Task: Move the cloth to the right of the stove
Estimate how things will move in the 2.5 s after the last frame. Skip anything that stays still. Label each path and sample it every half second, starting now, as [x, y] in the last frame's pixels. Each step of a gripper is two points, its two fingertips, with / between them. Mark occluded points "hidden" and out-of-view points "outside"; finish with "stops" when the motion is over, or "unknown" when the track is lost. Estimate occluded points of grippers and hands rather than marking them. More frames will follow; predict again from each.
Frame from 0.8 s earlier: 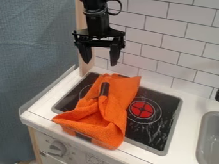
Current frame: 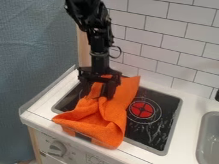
orange cloth: [103, 111] [102, 111] [105, 109] [132, 118] [147, 128] [152, 133]
black robot gripper: [86, 96]/[109, 99] [90, 102]/[112, 107] [96, 98]/[117, 103] [127, 102]/[149, 111] [139, 112]/[160, 123] [142, 115]/[165, 126]

